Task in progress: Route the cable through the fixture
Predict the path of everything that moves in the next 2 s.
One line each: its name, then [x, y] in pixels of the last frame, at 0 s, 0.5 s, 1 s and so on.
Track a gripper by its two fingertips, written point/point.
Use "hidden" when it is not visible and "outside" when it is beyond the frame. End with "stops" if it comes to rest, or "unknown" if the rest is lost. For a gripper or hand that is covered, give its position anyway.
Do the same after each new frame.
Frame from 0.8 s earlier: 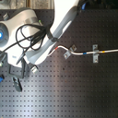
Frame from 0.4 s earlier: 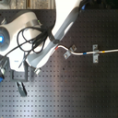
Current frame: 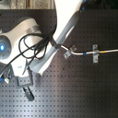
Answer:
robot's right gripper: [28, 54]/[28, 53] [26, 53]/[26, 51] [26, 51]/[25, 50] [26, 50]/[25, 49] [26, 51]/[26, 51]

